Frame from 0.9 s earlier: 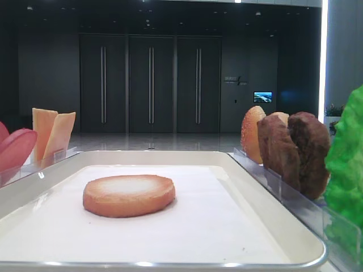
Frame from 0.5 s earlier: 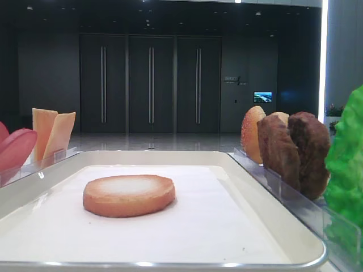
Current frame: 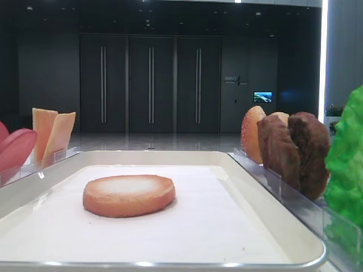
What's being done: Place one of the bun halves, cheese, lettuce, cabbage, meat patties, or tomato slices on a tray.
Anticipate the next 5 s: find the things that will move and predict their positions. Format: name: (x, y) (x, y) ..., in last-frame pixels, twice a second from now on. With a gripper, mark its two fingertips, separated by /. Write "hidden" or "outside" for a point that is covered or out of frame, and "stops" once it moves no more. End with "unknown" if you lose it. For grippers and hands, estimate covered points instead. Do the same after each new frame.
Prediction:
green lettuce leaf: (354, 156) (354, 156) (354, 156) (354, 157) (344, 142) (271, 60) (129, 79) (63, 124) (75, 148) (101, 188) (103, 189)
robot's right gripper: outside outside outside (343, 66)/outside outside (296, 10)/(298, 10) (137, 35)/(139, 36) (83, 97)/(85, 98) (83, 113)/(85, 115) (110, 121)/(131, 130) (173, 45)/(204, 50)

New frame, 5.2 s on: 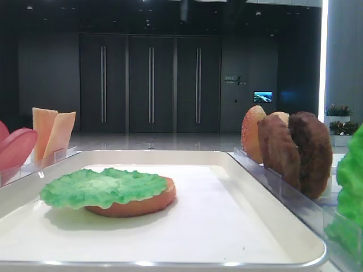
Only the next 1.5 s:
robot's right gripper: (185, 32)/(215, 36) outside outside outside

